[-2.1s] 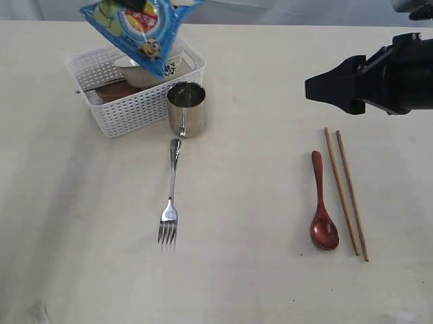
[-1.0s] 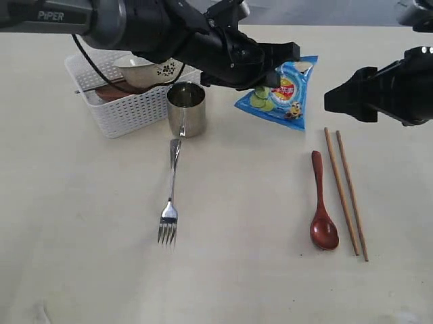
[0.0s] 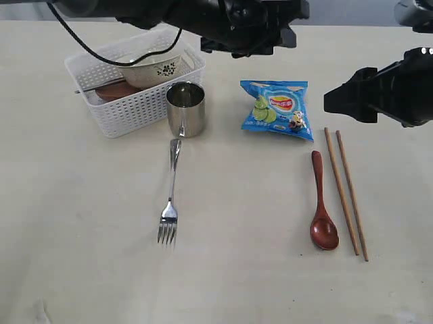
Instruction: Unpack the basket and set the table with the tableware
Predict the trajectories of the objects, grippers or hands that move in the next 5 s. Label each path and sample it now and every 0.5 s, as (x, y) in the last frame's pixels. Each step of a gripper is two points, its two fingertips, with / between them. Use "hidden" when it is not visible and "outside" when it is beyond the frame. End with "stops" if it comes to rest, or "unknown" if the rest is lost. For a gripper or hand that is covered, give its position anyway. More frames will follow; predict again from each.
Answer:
blue chip bag: (277, 109) (277, 109) (277, 109) (275, 111) (272, 115) stops
white floral ceramic bowl: (149, 67) (149, 67) (149, 67) (149, 67) (149, 67) (149, 67) (149, 67) (150, 66) (153, 63) (155, 61) (173, 46)
robot's left gripper: (223, 15)/(243, 5) outside outside (83, 11)/(83, 11) (81, 9)/(81, 9) outside stops
robot's right gripper: (327, 102)/(364, 102) (344, 81)/(345, 81) (293, 87)/(293, 87) (276, 105)/(276, 105) (257, 69)/(257, 69) (130, 56)/(146, 28) (124, 81)/(135, 53) (128, 89)/(138, 62) (131, 80)/(135, 70) (133, 75)/(134, 73) (120, 24)/(121, 21)

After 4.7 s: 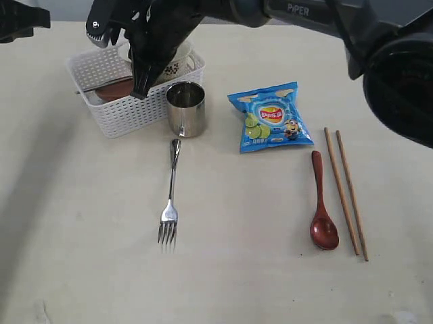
white floral ceramic bowl: (156, 60) (184, 37) (201, 24) hidden hidden hidden hidden (242, 183) stops
robot's left gripper: outside outside outside outside outside outside outside outside outside (62, 23)/(80, 40) (55, 58)/(72, 75)
robot's right gripper: (135, 69)/(136, 67) (122, 11)/(123, 8) (185, 118)/(186, 115) (211, 178)/(214, 175) (211, 190)/(214, 187) (195, 210)/(215, 184) (203, 141)/(231, 112) (281, 4)/outside (275, 18)/(296, 7) (271, 64)/(287, 50) (267, 65)/(283, 52)

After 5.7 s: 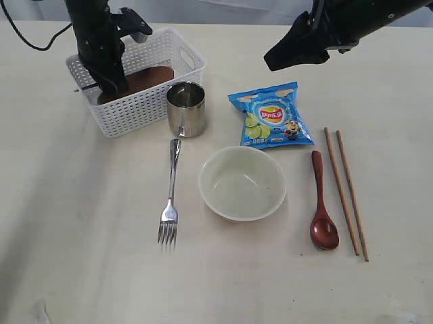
steel table knife: (122, 76) (124, 74) (134, 70) (144, 64) (158, 48) (160, 31) (146, 21) (154, 36) (162, 57) (181, 85) (207, 95)
brown wooden plate: (136, 86) (135, 87) (140, 86) (148, 86) (152, 85) stops
white plastic basket: (135, 81) (135, 81) (141, 81) (147, 80) (152, 80) stops
robot's left gripper: (59, 82)/(64, 87) (62, 82)/(63, 83) (73, 79)/(75, 80) (84, 82)/(85, 83) (101, 59)/(102, 60) (102, 36)/(103, 37) (77, 23)/(78, 24) (79, 55)/(80, 56) (93, 74)/(95, 75) (130, 89)/(131, 90) (157, 94)/(159, 95)
robot's right gripper: (266, 63)/(282, 50) (266, 63)/(282, 49) (266, 62)/(282, 48) (265, 61)/(282, 48) (265, 61)/(281, 48) (265, 61)/(281, 47) (265, 44)/(283, 32) outside (252, 111)/(258, 65) (222, 118)/(211, 71) (232, 96)/(228, 47)

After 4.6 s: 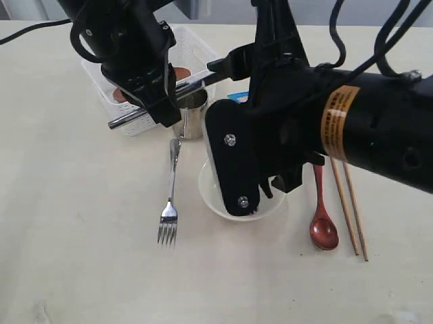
steel table knife: (185, 91) (212, 97) (233, 99) (242, 111) (250, 124) (183, 119) (129, 179) (139, 182) (145, 183) (147, 183) (138, 195)
robot's left gripper: (135, 90)/(136, 92) (159, 93)/(160, 95) (177, 93)/(178, 94) (181, 88)/(188, 95) outside outside outside stops
robot's right gripper: (221, 109)/(212, 61) (231, 97)/(227, 49) (235, 116)/(227, 73) (229, 96)/(228, 85) (242, 121)/(245, 110) (167, 116)/(178, 114) (121, 177)/(130, 177) (136, 187)/(145, 188) (146, 188)/(154, 189) (144, 185)/(152, 186) (135, 182)/(160, 185)

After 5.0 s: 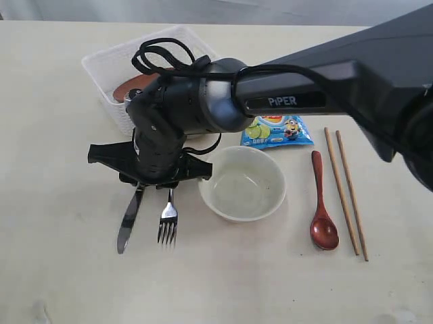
brown wooden plate: (152, 85) (152, 85) (152, 85) (152, 85) (152, 85) (152, 85) (152, 87) (151, 88) (150, 84) (145, 71) (147, 53)
robot's left gripper: outside outside outside outside/(84, 1) (50, 26)/(65, 50) (73, 65)/(82, 87) (78, 82)/(86, 103) (90, 88)/(97, 108) (95, 84)/(99, 93) (80, 65)/(82, 71) (74, 49)/(77, 55)
robot's right gripper: (135, 182)/(160, 185) (132, 145)/(161, 144) (276, 54)/(307, 50) (292, 32)/(323, 31) (295, 67)/(324, 61) (297, 76)/(325, 69) (296, 75)/(325, 68) (296, 74)/(325, 67) (295, 73)/(324, 66) stops

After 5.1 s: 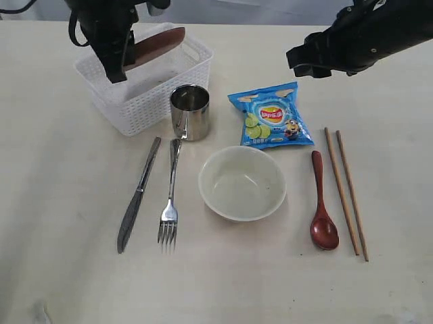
blue chip bag: (271, 117) (271, 117) (271, 117) (271, 117) (271, 117) (271, 117) (271, 117) (262, 117) (248, 118) (239, 118) (231, 118)
brown wooden plate: (147, 50) (171, 30) (244, 13) (290, 18) (305, 19) (344, 32) (354, 70) (332, 91) (307, 95) (301, 100) (294, 105)
robot's left gripper: (78, 43)/(81, 49) (95, 20)/(97, 28) (166, 11)/(168, 20) (196, 14)/(197, 24) (208, 13)/(210, 23) outside/(188, 35) (139, 7)/(139, 7) (151, 23)/(151, 23) (153, 23)/(153, 23) (152, 27)/(152, 27) (133, 28)/(133, 28)
robot's right gripper: (295, 70)/(324, 64) (302, 14)/(333, 13) outside/(332, 18) outside/(329, 15) (316, 9)/(323, 17) (367, 14)/(373, 21) (386, 65)/(392, 71) (353, 90)/(359, 94) (331, 93)/(337, 97) (316, 100)/(322, 105) (315, 106)/(326, 115)

